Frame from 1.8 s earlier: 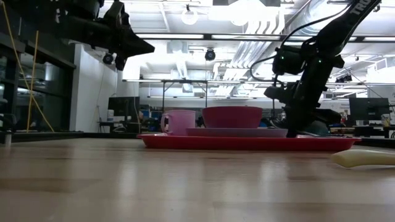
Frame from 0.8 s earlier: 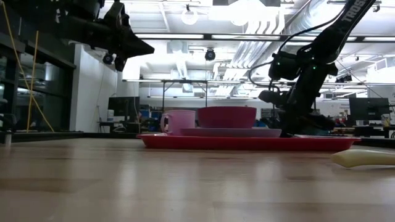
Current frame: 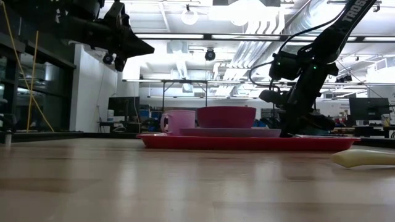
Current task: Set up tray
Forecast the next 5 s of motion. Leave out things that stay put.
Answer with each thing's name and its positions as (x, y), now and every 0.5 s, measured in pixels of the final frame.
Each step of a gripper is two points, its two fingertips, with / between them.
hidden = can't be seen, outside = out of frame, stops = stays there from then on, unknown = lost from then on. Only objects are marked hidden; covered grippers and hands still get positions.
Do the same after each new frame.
robot's right gripper: (279, 142)/(279, 142) (278, 141)/(279, 142) (274, 139)/(280, 142) (281, 131)/(284, 134) (288, 128)/(292, 130) (292, 133)/(296, 135) (295, 136)/(299, 138) (295, 136)/(299, 138) (295, 141)/(299, 143) (293, 140)/(296, 142) (292, 140)/(295, 142)

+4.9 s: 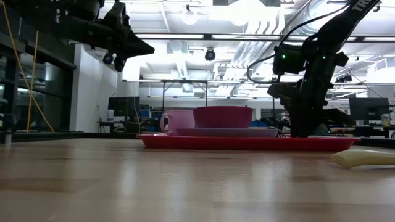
robot's left gripper: (155, 51)/(155, 49) (155, 52)/(155, 49) (155, 52)/(155, 49) (155, 52)/(155, 50) (155, 53)/(155, 50) (154, 55)/(154, 53) (153, 52)/(153, 49) (145, 29)/(144, 25) outside outside outside
robot's right gripper: (292, 140)/(295, 142) (289, 139)/(293, 141) (287, 137)/(290, 139) (287, 135)/(291, 137) (299, 110)/(303, 113) (341, 69)/(344, 73) (361, 49)/(362, 53) (350, 35)/(349, 39) outside outside outside

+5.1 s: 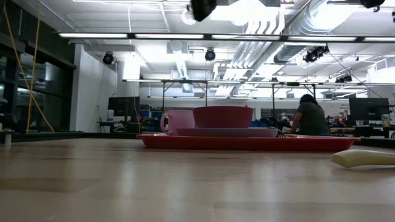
robot's left gripper: outside outside (347, 31)/(350, 25) (374, 60)/(378, 55) (369, 96)/(374, 93) (370, 101)/(375, 98) (366, 103)/(376, 96) (362, 109)/(393, 88) (361, 140)/(394, 125) (355, 163)/(389, 155) (349, 178)/(372, 180)

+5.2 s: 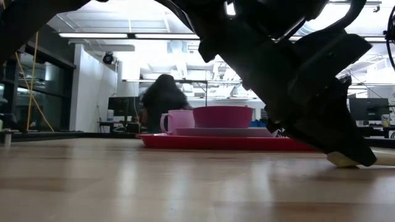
knife with cream handle: (371, 158) (370, 157) (355, 157) (339, 157) (323, 157) (280, 157) (252, 158) (239, 159) (244, 160) (252, 162) (257, 162)
robot's left gripper: (349, 178)/(367, 181) (349, 180)/(364, 180) (326, 193)/(342, 192) (293, 208)/(311, 206) (278, 203)/(297, 199) (232, 196)/(250, 196) (206, 195)/(227, 196) (219, 184)/(245, 181) (225, 182)/(251, 179) (239, 182)/(292, 169) (226, 173)/(299, 153)

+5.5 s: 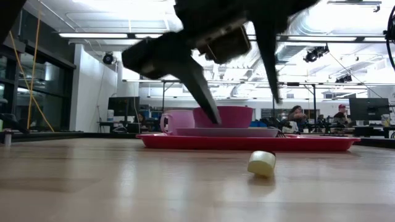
knife with cream handle: (262, 163) (263, 164) (263, 164) (263, 164) (263, 164) (258, 164) (254, 163) (270, 163) (281, 163) hidden hidden
robot's left gripper: (216, 125)/(279, 102) (248, 86)/(298, 56) (254, 113)/(302, 89) (242, 158)/(296, 141) (238, 175)/(294, 162) (234, 189)/(278, 182) (248, 188)/(270, 185) (268, 184)/(276, 182) (276, 182)/(277, 181) (269, 166)/(269, 166) (263, 164)/(271, 162)

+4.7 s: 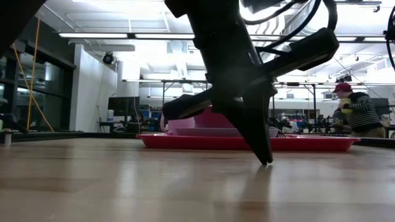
robot's left gripper: (266, 164)/(266, 164) (264, 164)/(271, 162) (266, 160)/(273, 159) (225, 119)/(231, 118) (186, 67)/(190, 65) outside outside outside outside outside outside

